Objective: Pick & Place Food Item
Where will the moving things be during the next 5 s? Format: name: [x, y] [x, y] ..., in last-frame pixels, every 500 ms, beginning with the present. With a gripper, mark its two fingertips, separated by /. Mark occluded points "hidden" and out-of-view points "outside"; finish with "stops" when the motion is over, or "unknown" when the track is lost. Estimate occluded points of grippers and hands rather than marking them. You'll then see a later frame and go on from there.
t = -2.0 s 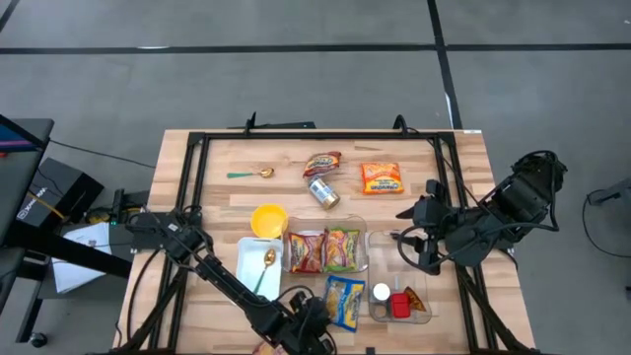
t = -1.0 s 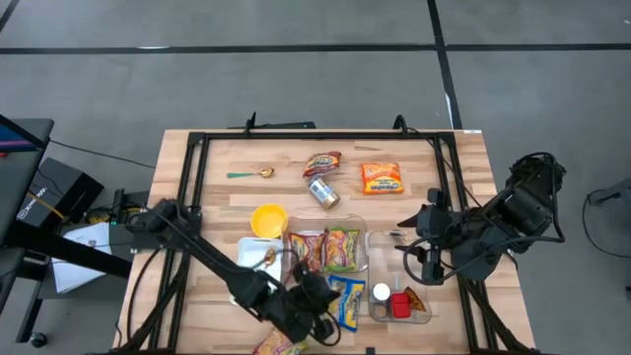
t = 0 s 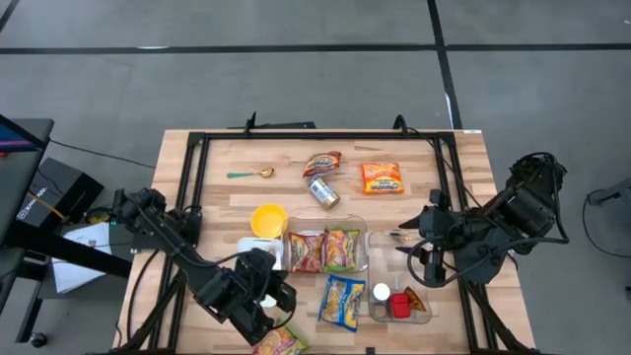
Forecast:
robot's left gripper: [288, 273]/[288, 273] [277, 266]/[277, 266] [272, 253]/[272, 253] [273, 253]/[273, 253] [276, 249]/[276, 249] [276, 250]/[276, 250] [277, 251]/[277, 251] stops

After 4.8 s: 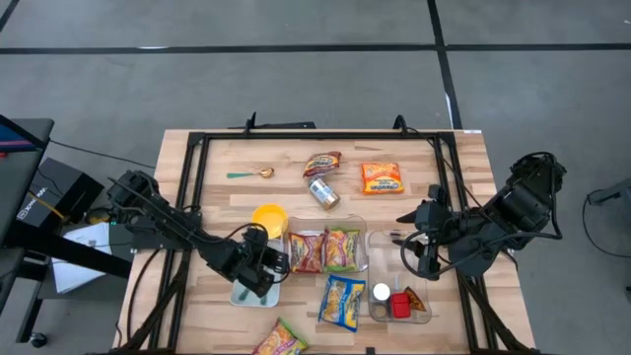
pink and green noodle packet: [280, 342] [280, 342] [280, 342] [280, 342] [280, 342] [280, 342] [280, 342] [283, 339] [286, 336] [290, 332] [293, 330]
robot's left gripper: [275, 252]/[281, 253] [275, 254]/[279, 256] [267, 307]/[269, 312] outside outside outside [279, 353]/outside [278, 348]/outside [281, 338]/[279, 346] [287, 337]/[285, 346] [288, 336]/[287, 341]

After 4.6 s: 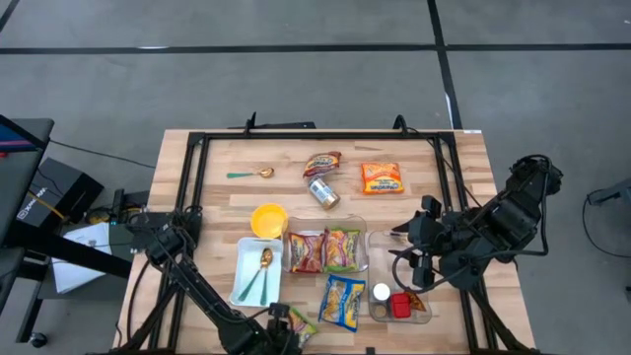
pink and green noodle packet: [291, 331] [293, 330] [295, 329] [299, 327] [312, 311] [325, 260] [319, 257] [312, 253] [307, 250] stops
robot's left gripper: [288, 336]/[286, 345] [288, 337]/[288, 340] [290, 336]/[290, 336] [295, 335]/[295, 335] [310, 311]/[310, 311] [322, 259]/[322, 259] [309, 248]/[309, 248] [305, 249]/[305, 249] [306, 251]/[307, 252] [305, 231]/[309, 240] [283, 214]/[285, 226]
robot's right gripper: [390, 250]/[393, 231] [390, 250]/[393, 231] [389, 250]/[392, 231] [389, 250]/[392, 231] [389, 250]/[392, 230] [390, 250]/[393, 230] [389, 250]/[393, 230] [389, 249]/[392, 230] [389, 249]/[392, 230] [389, 247]/[392, 228] [392, 237]/[398, 219]

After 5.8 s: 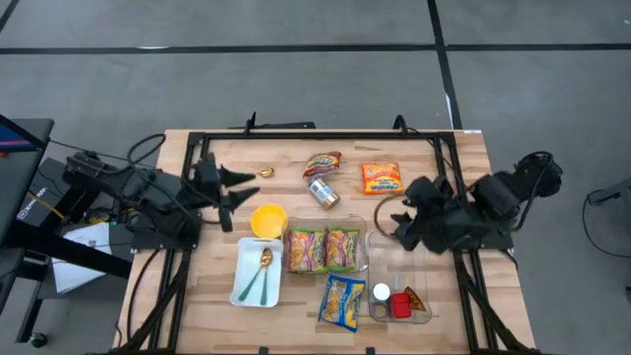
gold serving fork with green handle: [416, 238] [416, 238] [416, 238] [416, 238] [416, 238] [416, 238] [416, 238] [416, 238] [415, 238] [413, 235] [400, 217]
robot's left gripper: [257, 176]/[260, 187] [254, 153]/[260, 162] [255, 155]/[260, 164] stops
robot's right gripper: [391, 215]/[401, 202] [398, 174]/[409, 165] [394, 174]/[405, 169] [404, 205]/[414, 204] [396, 219]/[408, 219] [387, 234]/[400, 233] [389, 233]/[401, 232] [392, 238]/[405, 237] [392, 237]/[402, 236] [393, 235]/[395, 234] [385, 216]/[386, 216]

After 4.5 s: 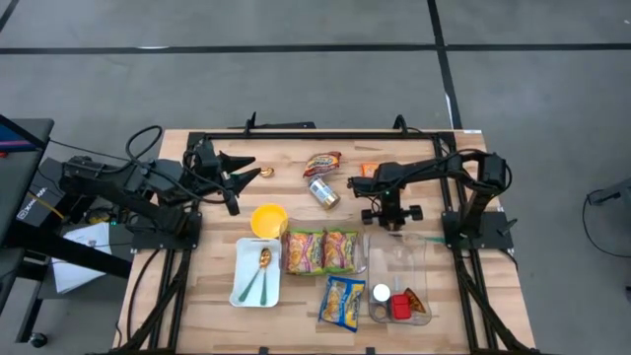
gold serving fork with green handle: [413, 235] [400, 217] [386, 200] [372, 194] [358, 194] [343, 194] [324, 193] [320, 190] [319, 188] [317, 185] [258, 214]
robot's left gripper: [256, 158]/[261, 167] [256, 158]/[261, 167] [256, 158]/[261, 167] [256, 158]/[261, 167] [256, 158]/[261, 168] [252, 159]/[258, 169] [280, 185]/[283, 207] [289, 180]/[295, 201] [289, 187]/[292, 197] [291, 196]/[291, 197] [280, 212]/[280, 212]
robot's right gripper: [393, 235]/[395, 234] [385, 216]/[386, 216] [380, 196]/[380, 196] [379, 194]/[379, 194] [364, 191]/[364, 191] [326, 199]/[326, 199] [313, 195]/[313, 195] [306, 197]/[306, 197] [305, 194]/[305, 194] [303, 187]/[303, 187] [302, 181]/[304, 181]

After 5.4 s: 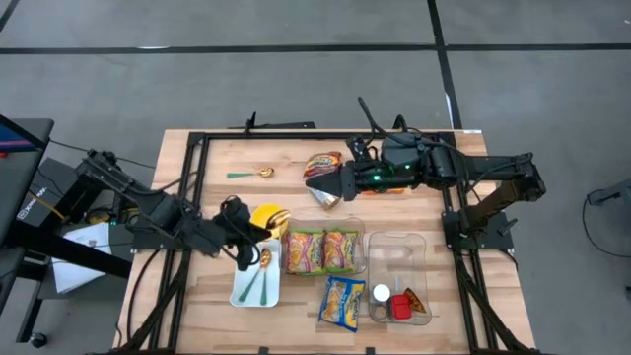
gold serving fork with green handle: [251, 235] [251, 260] [252, 265] [252, 269] [252, 272] [252, 271] [253, 272] [254, 275] stops
robot's left gripper: [272, 233]/[272, 233] [266, 258]/[266, 259] [261, 261]/[261, 261] [260, 266]/[260, 266] [261, 265]/[261, 265] [261, 266]/[262, 266] [262, 266]/[262, 267] [261, 264]/[265, 268] [268, 259]/[268, 259] [274, 253]/[274, 253] [275, 243]/[275, 243]
robot's right gripper: [305, 184]/[308, 182] [335, 196]/[336, 192] [346, 213]/[347, 207] stops

